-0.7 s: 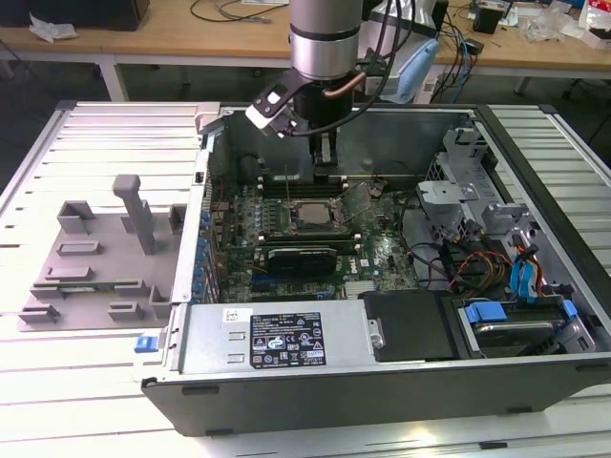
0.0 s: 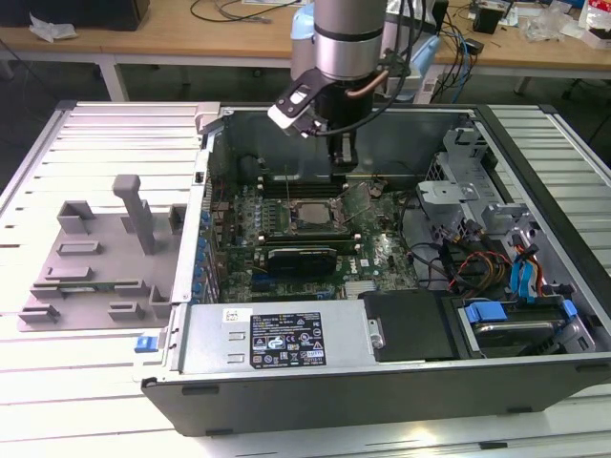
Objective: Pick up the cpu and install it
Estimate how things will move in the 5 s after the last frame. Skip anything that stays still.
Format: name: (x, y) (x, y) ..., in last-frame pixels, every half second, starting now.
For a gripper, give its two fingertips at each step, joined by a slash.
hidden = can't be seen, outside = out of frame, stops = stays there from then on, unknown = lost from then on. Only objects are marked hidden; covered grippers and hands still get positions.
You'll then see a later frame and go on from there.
metal CPU socket cover: (354, 202) (354, 202) (354, 202) (354, 202) (353, 202) (353, 201) (345, 199) (331, 201) (315, 214) stops
gripper: (338, 184)/(338, 184) (354, 184)/(354, 183) (374, 183)/(374, 183) (383, 188)/(383, 188) (381, 197)/(381, 197) (374, 198)/(373, 198) (361, 198)/(361, 198) (345, 197)/(345, 197) (336, 197)/(336, 197) (334, 198)/(334, 197) (324, 202)/(324, 202)

